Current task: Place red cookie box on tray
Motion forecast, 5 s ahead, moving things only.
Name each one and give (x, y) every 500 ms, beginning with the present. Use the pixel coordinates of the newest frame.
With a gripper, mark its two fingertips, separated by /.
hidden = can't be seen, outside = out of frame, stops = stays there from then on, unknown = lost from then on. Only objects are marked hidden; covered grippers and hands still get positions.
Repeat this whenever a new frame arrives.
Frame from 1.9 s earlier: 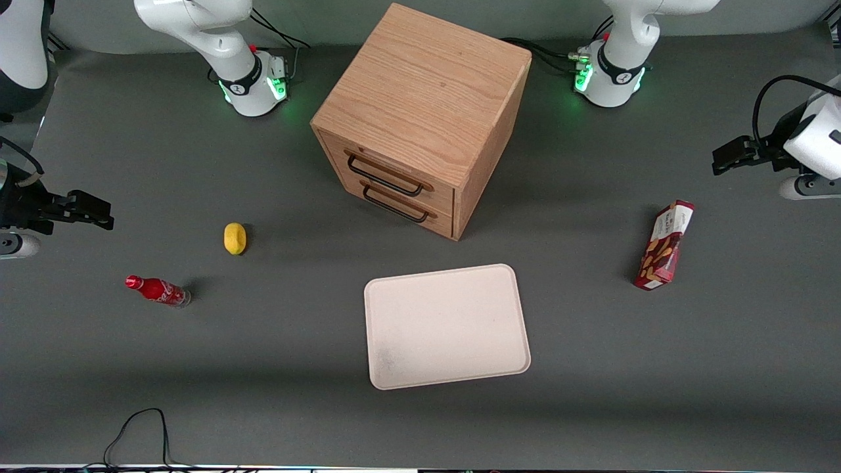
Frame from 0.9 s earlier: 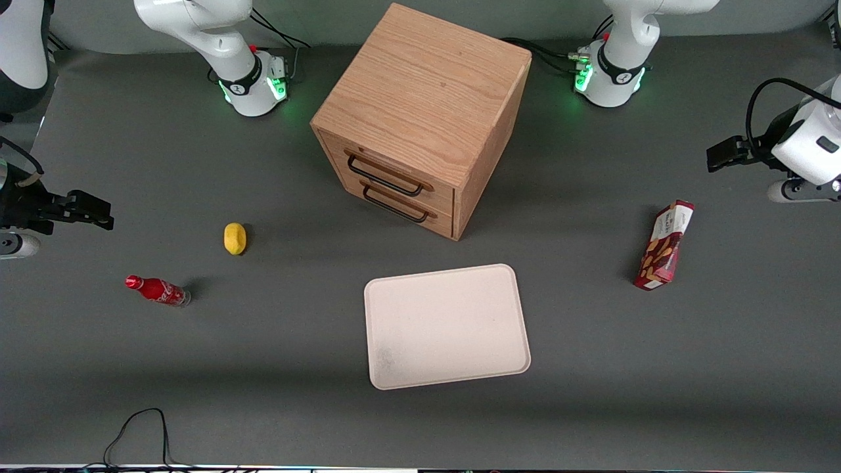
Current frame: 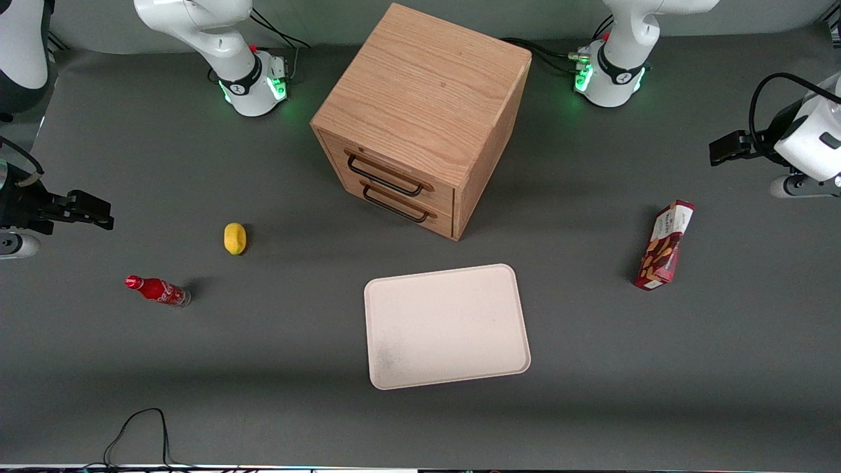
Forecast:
red cookie box: (665, 244) (665, 244) (665, 244) (665, 244) (665, 244) (665, 244) (665, 244) (665, 244) (664, 244) (662, 242) (677, 226)
gripper: (712, 161)/(769, 157) (764, 154)/(823, 159) (794, 142)/outside (748, 157)/(799, 177) (690, 197)/(731, 215) (664, 218)/(701, 234) (652, 233)/(686, 249) (650, 234)/(684, 250) (655, 239)/(674, 248) (664, 243)/(665, 244) (678, 226)/(680, 226)

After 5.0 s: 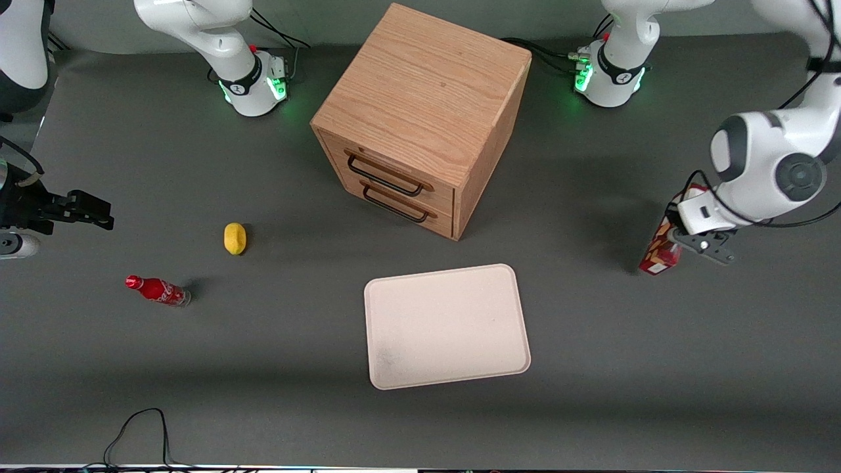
red cookie box: (674, 229) (699, 200) (723, 171) (684, 165) (564, 230) (525, 291) (520, 311) (511, 314) stops
gripper: (674, 229)/(676, 230) (742, 164)/(744, 165) (760, 151)/(762, 152) (690, 163)/(691, 164) (553, 231)/(555, 231) (520, 293)/(521, 293) (520, 316)/(522, 316) (510, 316)/(511, 315) (509, 315)/(511, 315) (497, 318)/(524, 313) (494, 320)/(531, 313)

